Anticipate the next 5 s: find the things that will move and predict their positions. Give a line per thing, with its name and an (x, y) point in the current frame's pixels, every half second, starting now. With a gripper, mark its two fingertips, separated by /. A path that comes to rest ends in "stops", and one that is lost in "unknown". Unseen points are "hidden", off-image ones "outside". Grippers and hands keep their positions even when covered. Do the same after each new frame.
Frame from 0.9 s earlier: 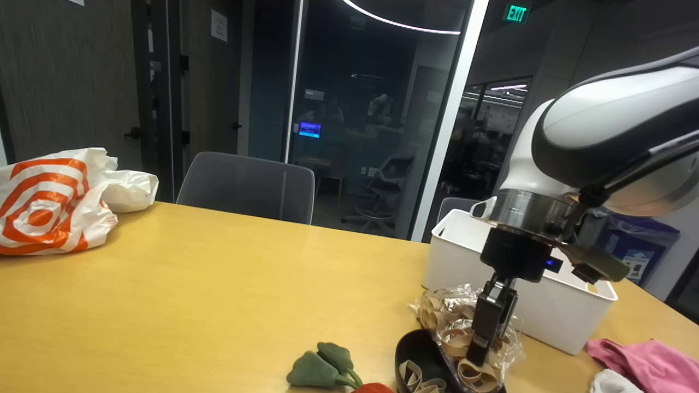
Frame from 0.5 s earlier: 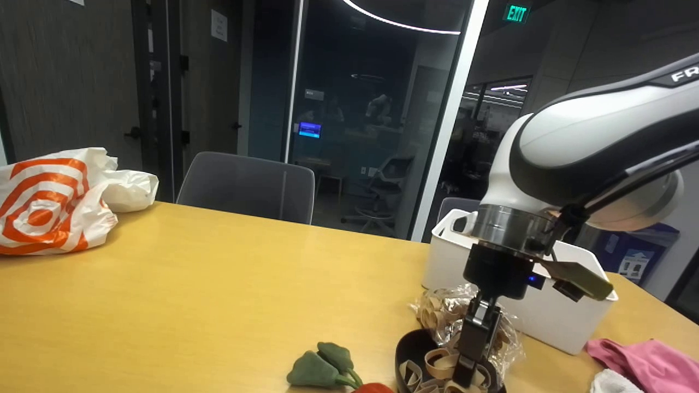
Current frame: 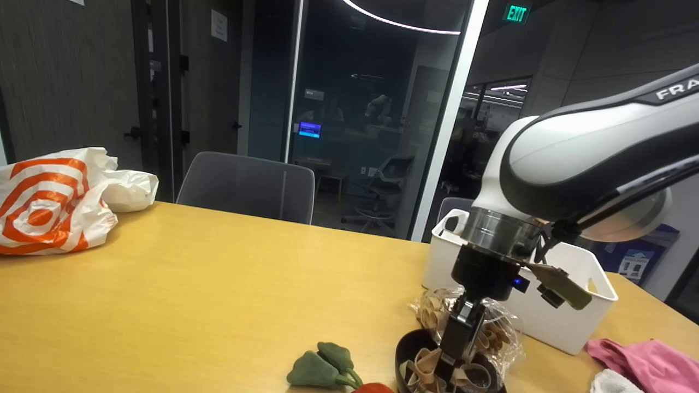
clear plastic bag of rubber bands: (467, 333) (467, 333) (467, 333) (467, 333) (466, 333) (465, 332) (465, 325) (465, 319) (466, 312) (467, 303) (464, 293)
gripper: (447, 369)/(443, 377) (443, 338)/(431, 359) (470, 288)/(455, 312) (488, 280)/(476, 317) (495, 285)/(484, 326) (492, 299)/(485, 316) (490, 300)/(488, 303) (490, 285)/(488, 287) (491, 265)/(489, 267) (496, 249)/(493, 251) (491, 231)/(488, 233)

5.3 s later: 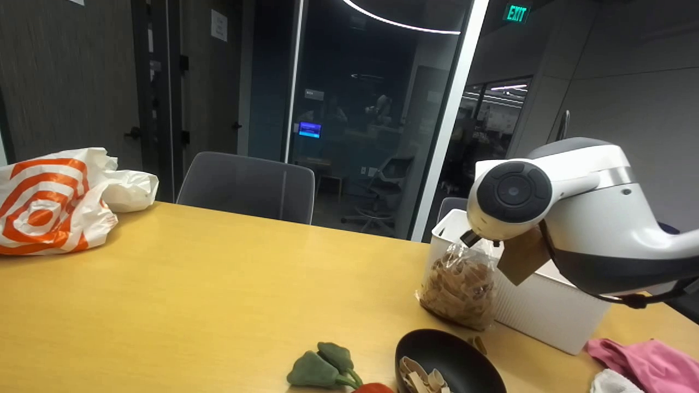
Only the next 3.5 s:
clear plastic bag of rubber bands: (459, 286) (459, 287) (460, 287) (461, 284) (460, 283) (459, 282) (450, 303) (447, 312)
gripper: (485, 225)/(483, 227) (486, 225)/(483, 227) (490, 223)/(488, 225) (494, 222)/(491, 225) (506, 209)/(486, 226) (513, 204)/(478, 223) (518, 220)/(484, 234) (545, 218)/(512, 231)

